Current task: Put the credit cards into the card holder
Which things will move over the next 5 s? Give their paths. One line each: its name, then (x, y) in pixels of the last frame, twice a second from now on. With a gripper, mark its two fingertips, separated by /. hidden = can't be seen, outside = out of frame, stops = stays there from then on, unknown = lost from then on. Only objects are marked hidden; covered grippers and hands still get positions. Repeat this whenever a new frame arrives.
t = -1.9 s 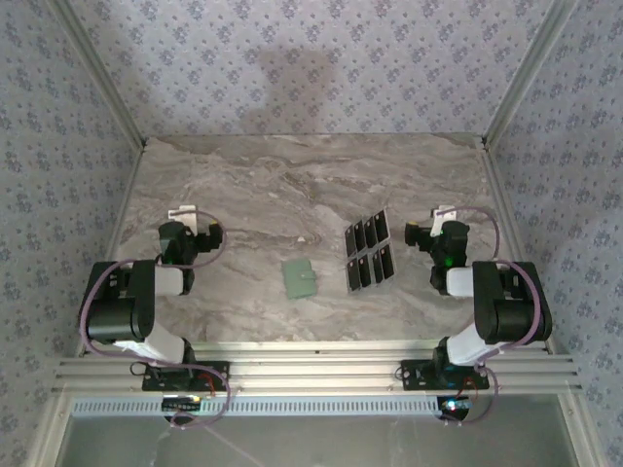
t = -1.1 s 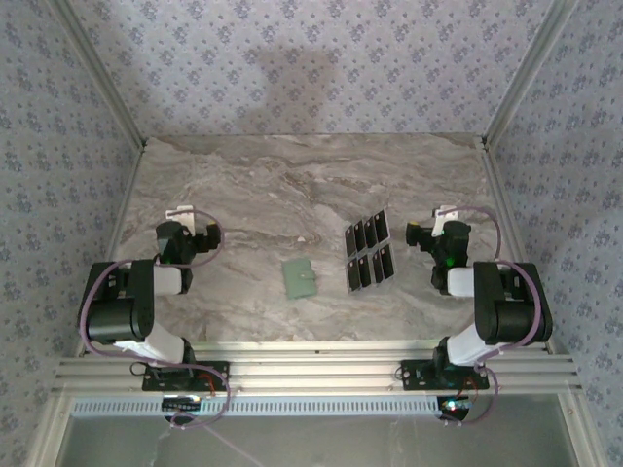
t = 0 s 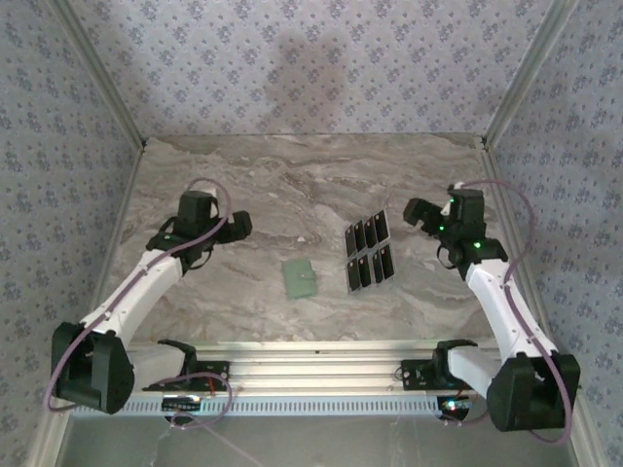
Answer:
green card holder: (299, 278) (299, 278) (299, 278) (299, 278) (302, 278) (304, 277) (304, 277) (306, 275) (303, 271) (295, 270) (289, 270)
robot's left gripper: (211, 227)/(243, 220) (224, 266)/(257, 257) (211, 264)/(241, 249) (213, 264)/(242, 248) (214, 265)/(243, 249) (214, 265)/(243, 250) (214, 265)/(243, 250) (214, 266)/(244, 251) (228, 264)/(255, 249) (250, 260)/(275, 243) (256, 257)/(277, 240)
robot's right gripper: (412, 208)/(442, 222) (336, 251)/(367, 247) (300, 262)/(324, 256) (296, 272)/(315, 265) (301, 272)/(312, 268) (297, 274)/(309, 269) (300, 276)/(310, 271) (309, 275)/(310, 275) (305, 265)/(306, 265) (296, 264)/(296, 264) (290, 264)/(291, 264)

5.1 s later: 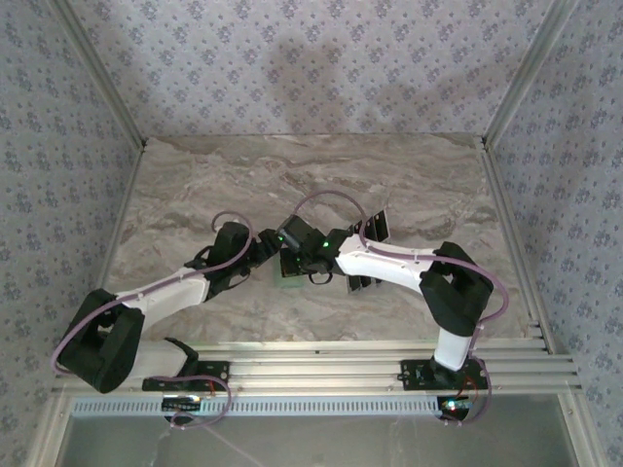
robot's left gripper: (257, 256)/(277, 239) (266, 253)/(281, 240) (272, 249)/(272, 249) (269, 251)/(269, 251) (267, 248)/(268, 248) (268, 248)/(268, 248) (262, 254)/(271, 248) (251, 259)/(273, 250) (257, 259)/(279, 250) (259, 261)/(281, 252) (251, 269)/(273, 260)
robot's right gripper: (290, 264)/(290, 264) (287, 262)/(287, 262) (294, 255)/(294, 255) (283, 257)/(298, 256) (277, 264)/(292, 262) (285, 265)/(286, 265) (303, 260)/(303, 260) (301, 257)/(302, 257) (298, 256)/(299, 256) (293, 250)/(294, 249) (305, 255)/(305, 255)

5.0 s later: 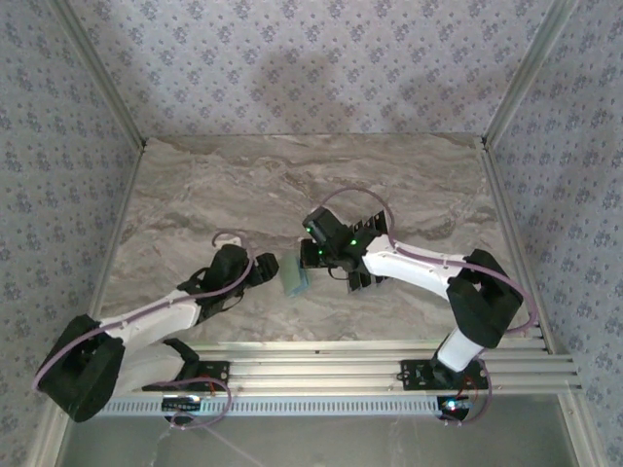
robot's left gripper: (251, 269)/(273, 260) (244, 275)/(267, 266) (250, 268)/(272, 258) (256, 264)/(278, 255) (259, 266)/(282, 257) (261, 266)/(282, 258) (250, 276)/(269, 269) (240, 287)/(261, 280) (240, 286)/(262, 279) (233, 267)/(258, 260) (255, 259)/(278, 251)
robot's right gripper: (305, 255)/(306, 255) (303, 256)/(303, 256) (294, 253)/(295, 253) (294, 253)/(295, 253) (294, 253)/(295, 253) (294, 253)/(295, 253) (304, 255)/(304, 255) (313, 268)/(313, 268) (322, 272)/(328, 272) (313, 264)/(327, 265) (300, 270)/(303, 270)

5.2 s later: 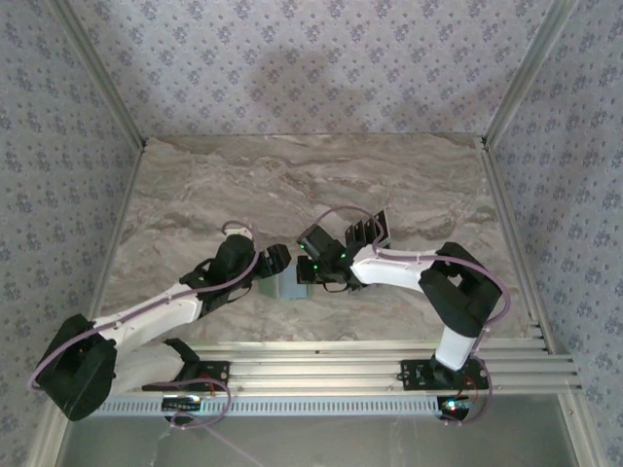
robot's left gripper: (264, 259)/(286, 251) (259, 276)/(281, 269) (254, 281)/(277, 274) (249, 271)/(273, 265) (242, 277)/(266, 274) (236, 290)/(257, 287) (236, 290)/(257, 288) (236, 290)/(257, 287) (232, 281)/(254, 277) (217, 280)/(239, 273) (235, 280)/(257, 274)
robot's right gripper: (301, 273)/(303, 273) (306, 275)/(307, 275) (305, 274)/(309, 274) (301, 270)/(310, 271) (302, 272)/(310, 272) (301, 273)/(310, 273) (296, 273)/(305, 273) (289, 275)/(298, 275) (269, 270)/(280, 269) (256, 279)/(269, 278) (284, 263)/(300, 263)

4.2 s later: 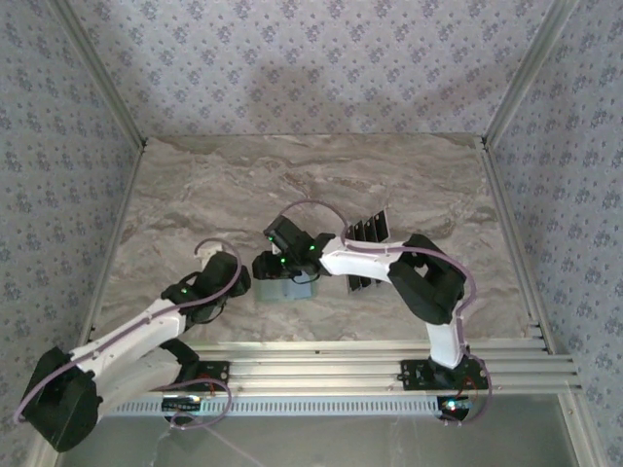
robot's left gripper: (221, 280)/(242, 273) (224, 279)/(245, 272) (240, 278)/(263, 274) (239, 286)/(260, 283) (239, 286)/(259, 283) (238, 286)/(258, 283) (230, 286)/(249, 282) (247, 289)/(265, 288) (257, 289)/(275, 290) stops
robot's right gripper: (257, 272)/(270, 272) (266, 271)/(279, 270) (287, 267)/(303, 266) (291, 274)/(307, 273) (280, 277)/(295, 276) (272, 277)/(287, 277) (269, 278)/(285, 278) (266, 276)/(282, 277) (266, 276)/(282, 277) (266, 276)/(282, 277) (274, 270)/(291, 272)

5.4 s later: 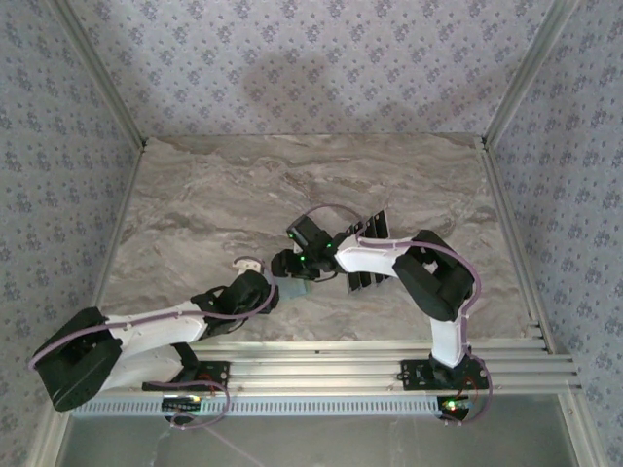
robot's right gripper: (275, 272)/(291, 274) (268, 274)/(284, 276) (266, 275)/(283, 276) (273, 264)/(289, 267) (273, 273)/(289, 275) (261, 275)/(278, 277) (265, 274)/(282, 275) (278, 267)/(295, 266) (276, 275)/(293, 274) (269, 278)/(286, 277) (269, 276)/(285, 276)

